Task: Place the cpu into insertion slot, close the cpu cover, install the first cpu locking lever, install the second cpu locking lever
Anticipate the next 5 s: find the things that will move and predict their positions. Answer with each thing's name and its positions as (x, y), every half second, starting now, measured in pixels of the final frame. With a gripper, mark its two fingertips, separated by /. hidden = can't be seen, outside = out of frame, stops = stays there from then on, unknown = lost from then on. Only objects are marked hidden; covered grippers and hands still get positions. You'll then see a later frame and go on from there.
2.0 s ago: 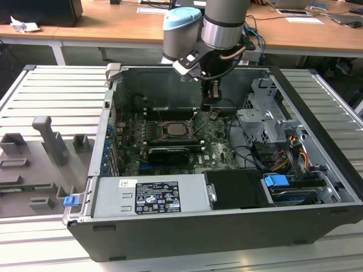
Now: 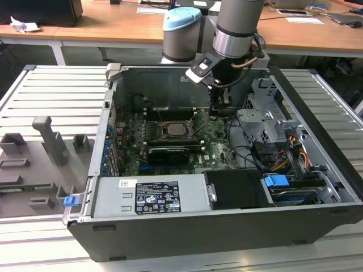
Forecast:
metal CPU cover: (198, 123) (196, 122) (195, 122) (194, 121) (193, 121) (191, 121) (189, 121) (187, 121) (182, 124) (180, 127) (178, 128)
gripper: (214, 117)/(214, 117) (210, 118)/(210, 118) (208, 118)/(208, 118) (207, 118)/(207, 118) (206, 118)/(206, 118) (203, 119)/(203, 118) (199, 119)/(198, 119) (194, 121)/(194, 121) (187, 125)/(187, 125) (185, 127)/(185, 127) (181, 128)/(181, 127)

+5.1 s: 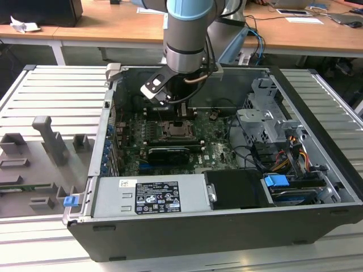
gripper: (180, 128)/(180, 128) (174, 129)/(174, 129) (171, 130)/(171, 130) (171, 132)/(171, 132) (171, 132)/(171, 132) (172, 129)/(172, 129) (174, 129)/(174, 129) (177, 129)/(177, 128) stops

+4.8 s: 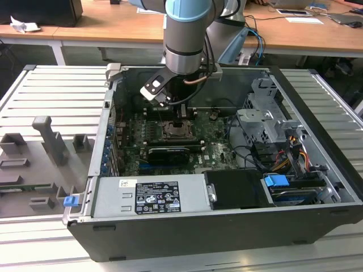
gripper: (178, 129)/(178, 128) (178, 128)/(178, 128) (178, 128)/(178, 127) (178, 126)/(178, 126) (179, 122)/(179, 122) (179, 117)/(179, 116) (180, 109)/(180, 108) stops

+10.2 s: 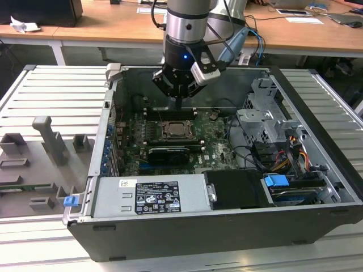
metal CPU locking lever: (158, 112) (158, 112) (158, 112) (158, 112) (158, 112) (158, 112) (158, 112) (158, 112) (159, 112) (163, 111) (167, 112)
gripper: (178, 111)/(178, 111) (178, 110)/(177, 110) (171, 111)/(171, 111) (165, 112)/(165, 112) (158, 114)/(158, 114) (153, 114)/(152, 114) (151, 113)/(151, 113) (151, 111)/(151, 111) (153, 109)/(152, 109) (158, 108)/(157, 108) (164, 109)/(164, 109)

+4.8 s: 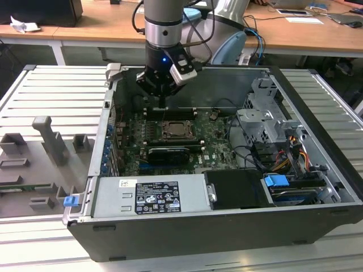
metal CPU locking lever: (165, 111) (170, 114) (174, 116) (174, 116) (174, 116) (174, 116) (174, 117) (175, 118) (175, 119) stops
gripper: (162, 109)/(162, 109) (168, 110)/(167, 110) (168, 109)/(167, 109) (169, 110)/(169, 110) (171, 111)/(170, 111) (174, 111)/(174, 111) (175, 112)/(175, 112) (181, 116)/(181, 116) (182, 118)/(181, 118) (182, 120)/(182, 120) (183, 121)/(182, 121)

